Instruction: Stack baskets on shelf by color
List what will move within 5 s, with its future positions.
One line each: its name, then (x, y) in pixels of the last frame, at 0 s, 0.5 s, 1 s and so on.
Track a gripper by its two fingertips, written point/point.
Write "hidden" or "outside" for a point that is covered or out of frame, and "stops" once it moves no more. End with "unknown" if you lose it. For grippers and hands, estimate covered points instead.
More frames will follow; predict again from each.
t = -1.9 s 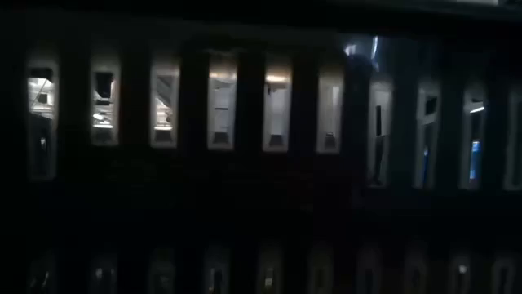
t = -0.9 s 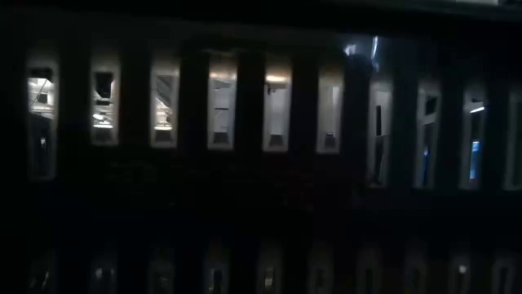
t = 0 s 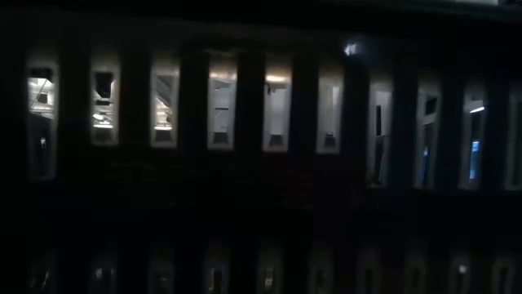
left gripper: (72, 98)/(107, 98) (72, 98)/(107, 98) outside outside outside outside outside (101, 91)/(133, 92) (98, 128)/(136, 128) (100, 145)/(138, 145) (105, 148)/(135, 148)

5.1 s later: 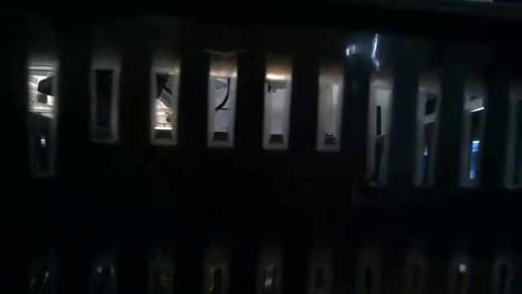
red slotted plastic basket: hidden hidden (125, 116) (124, 89) hidden (237, 63) (237, 105) (238, 119) (239, 131) (246, 135) (252, 140)
left gripper: (106, 149)/(135, 149) (117, 149)/(129, 149) (118, 128)/(129, 128) outside outside outside (230, 96)/(241, 96) (231, 112)/(242, 112) (233, 125)/(245, 125) (239, 128)/(252, 128) (244, 132)/(260, 132)

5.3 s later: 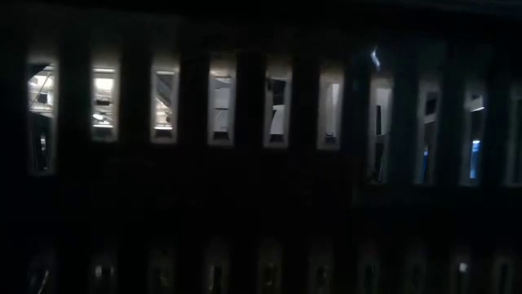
left gripper: (247, 134)/(264, 134) (241, 130)/(268, 130) (238, 123)/(268, 123) outside outside outside outside outside outside outside outside

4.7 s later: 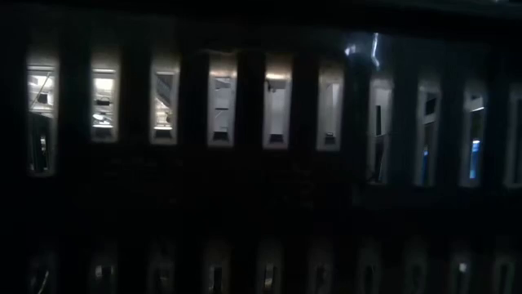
blue slotted plastic basket: hidden hidden hidden hidden (301, 118) (296, 116) (292, 122) (290, 130) (290, 132) hidden hidden
right gripper: outside outside outside outside (307, 110)/(317, 110) (306, 112)/(315, 112) (303, 120)/(313, 120) (301, 127)/(312, 127) (300, 129)/(313, 129) (297, 129)/(316, 130) (293, 129)/(320, 130)

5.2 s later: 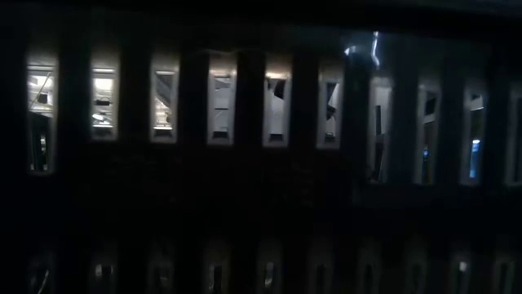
red slotted plastic basket: hidden hidden hidden hidden hidden hidden hidden hidden hidden (260, 139) (249, 114)
right gripper: (292, 129)/(322, 131) (293, 119)/(325, 123) outside outside outside (293, 105)/(323, 107) (279, 133)/(311, 136) (277, 140)/(302, 143) (278, 140)/(294, 142) (278, 131)/(288, 132) (277, 113)/(284, 113)

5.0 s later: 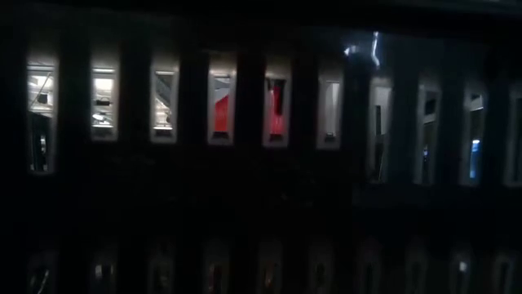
red slotted plastic basket: (249, 114) (300, 88) (327, 99) (348, 120) (349, 143) (349, 151) hidden hidden hidden hidden hidden
right gripper: (277, 113)/(284, 113) (308, 80)/(317, 80) (329, 91)/(338, 91) (340, 110)/(350, 110) (336, 131)/(347, 131) (335, 138)/(351, 139) (335, 130)/(358, 132) (337, 118)/(364, 122) outside outside outside

